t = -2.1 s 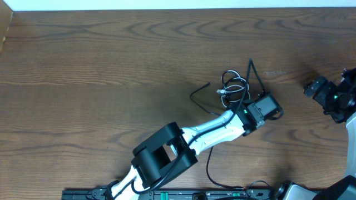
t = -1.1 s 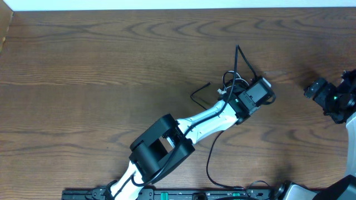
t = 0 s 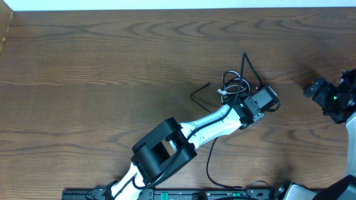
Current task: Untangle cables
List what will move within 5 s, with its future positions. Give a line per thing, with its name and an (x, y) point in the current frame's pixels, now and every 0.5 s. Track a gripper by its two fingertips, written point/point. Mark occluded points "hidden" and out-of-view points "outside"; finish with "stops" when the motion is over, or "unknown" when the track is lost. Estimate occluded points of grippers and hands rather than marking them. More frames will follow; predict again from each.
black cable: (221, 116) (221, 116) (218, 119) (212, 110) (206, 98) (206, 98) (203, 103) (197, 109) (200, 109) stops
white cable: (234, 89) (234, 89) (228, 93) (225, 91) (223, 88) (224, 88) (220, 91) (214, 96) (221, 97) stops
robot's left gripper: (245, 101)/(253, 111) (239, 96)/(247, 104) (237, 101)/(237, 102) (236, 93)/(237, 94) (223, 75)/(223, 75) (223, 74)/(223, 74) (216, 75)/(216, 75) (212, 90)/(212, 90) (216, 86)/(217, 86) stops
robot's right gripper: (306, 87)/(327, 105) (306, 88)/(327, 106) (302, 86)/(322, 102) (287, 76)/(301, 84) (243, 69)/(254, 64) (229, 74)/(241, 77) (241, 90)/(246, 93) (250, 96)/(254, 97) (230, 80)/(238, 82) (228, 85)/(237, 88) (228, 85)/(238, 87)

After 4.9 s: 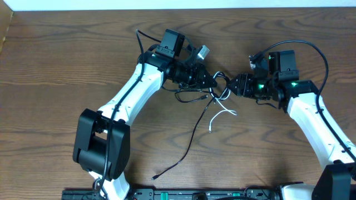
black cable: (200, 108) (200, 108) (199, 108) (201, 106) (208, 98) (205, 94) (210, 99) (215, 104) (217, 107) stops
white cable: (221, 96) (219, 94) (219, 93) (221, 92) (226, 83) (220, 78) (229, 85) (237, 92) (242, 97) stops
robot's left gripper: (216, 85)/(217, 85) (214, 84)/(215, 84) (214, 83)/(214, 83) (215, 81)/(215, 80) (220, 72)/(221, 72) (212, 66)/(212, 66) (209, 56)/(209, 56) (208, 52)/(208, 52) (224, 59)/(228, 59) (239, 83)/(242, 86) (237, 79)/(242, 84)
robot's right gripper: (228, 85)/(238, 88) (228, 84)/(238, 87) (228, 83)/(238, 85) (226, 78)/(237, 78) (224, 66)/(236, 64) (224, 69)/(234, 67) (245, 92)/(246, 93) (245, 98)/(245, 99) (287, 88)/(295, 96) (287, 91)/(296, 98) (287, 91)/(296, 98)

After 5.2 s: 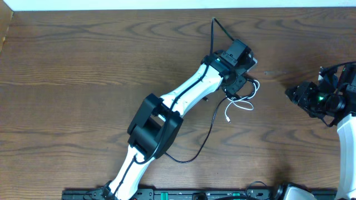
black cable: (217, 107) (215, 110) (209, 108) (204, 107) (203, 107) (203, 107) (205, 110) (204, 111) (207, 110) (214, 107) (222, 112)
white cable: (241, 95) (239, 100) (232, 94) (226, 91) (226, 91) (226, 91) (225, 94) (227, 97) (231, 98) (235, 94) (243, 101)
robot's left gripper: (234, 80)/(239, 85) (231, 86)/(232, 87) (228, 85)/(228, 85) (217, 89)/(223, 92) (215, 76)/(224, 81) (212, 79)/(218, 82) (209, 87)/(213, 89) (210, 93)/(211, 93) (225, 82)/(226, 82) (227, 78)/(228, 78) (223, 70)/(224, 71)
robot's right gripper: (287, 91)/(296, 98) (284, 90)/(293, 96) (275, 90)/(286, 95) (275, 89)/(286, 94) (277, 89)/(290, 95) (277, 89)/(290, 95) (277, 89)/(290, 95) (278, 89)/(286, 93) (256, 82)/(267, 85) (242, 80)/(254, 85) (263, 98)/(263, 98)

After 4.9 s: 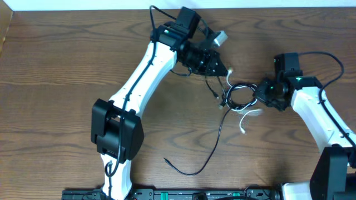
black cable: (222, 112) (222, 112) (222, 112) (224, 114) (229, 119) (233, 121) (233, 116) (233, 110) (236, 106) (226, 96) (220, 93)
white cable: (243, 101) (243, 101) (243, 101) (245, 104) (250, 112) (253, 116) (252, 109) (251, 102) (255, 99) (239, 87) (228, 84)
robot's left gripper: (226, 73)/(227, 73) (223, 73)/(224, 73) (190, 60)/(196, 61) (169, 57)/(177, 56) (172, 57)/(178, 57) (199, 70)/(207, 72) (227, 90)/(236, 93) (238, 88)/(246, 89) (243, 95)/(249, 95) (227, 86)/(228, 86) (220, 80)/(221, 80)
robot's right gripper: (260, 98)/(260, 98) (254, 89)/(260, 93) (226, 85)/(237, 86) (217, 85)/(217, 85) (245, 82)/(245, 82) (251, 88)/(251, 88) (255, 80)/(255, 80) (252, 76)/(252, 76) (255, 70)/(255, 70) (261, 64)/(261, 64) (243, 76)/(243, 76)

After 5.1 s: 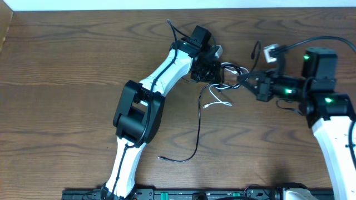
black cable: (220, 93) (216, 90) (213, 87) (214, 87) (215, 88) (219, 79) (224, 69) (224, 65) (221, 58) (221, 56) (223, 61)
white cable: (227, 83) (224, 79) (222, 75) (224, 76) (227, 78) (227, 66) (230, 58) (231, 51) (228, 32) (214, 34) (214, 46)
robot's left gripper: (220, 80)/(221, 80) (220, 72)/(221, 72) (224, 70)/(225, 69) (226, 68)/(226, 68) (226, 68)/(226, 68) (226, 53)/(226, 52) (230, 42)/(230, 41) (238, 44)/(239, 43) (220, 22)/(220, 21) (202, 25)/(202, 25) (201, 37)/(202, 36)
robot's right gripper: (236, 79)/(236, 79) (222, 84)/(222, 84) (220, 82)/(220, 82) (220, 75)/(231, 77) (246, 57)/(257, 64) (266, 63)/(276, 71) (239, 64)/(247, 66) (224, 72)/(224, 72) (239, 95)/(239, 95) (290, 84)/(290, 84) (314, 84)/(314, 84)

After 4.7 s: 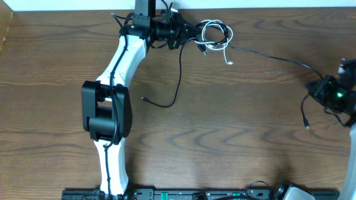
black cable: (224, 57) (222, 64) (220, 84) (214, 87) (211, 82) (210, 76) (208, 75) (205, 73) (198, 62) (188, 52) (186, 48)
white cable: (215, 38) (213, 52) (212, 74) (210, 77) (209, 69) (207, 59) (207, 59) (206, 58) (205, 54) (201, 52) (193, 52)
robot's left gripper: (201, 32)/(201, 31) (200, 46)/(201, 46) (200, 69)/(201, 69) (204, 66)/(204, 66) (203, 60)/(204, 59) (202, 51)/(202, 50) (202, 49)/(202, 48) (202, 49)/(202, 48) (205, 33)/(205, 33) (180, 19)/(181, 18) (178, 18)/(178, 18)
robot's right gripper: (308, 83)/(308, 83) (318, 79)/(318, 79) (328, 58)/(331, 59) (288, 60)/(306, 64) (236, 64)/(250, 68) (219, 69)/(231, 76) (214, 65)/(224, 73) (210, 67)/(219, 74) (213, 75)/(221, 81) (238, 89)/(245, 93) (263, 89)/(274, 95)

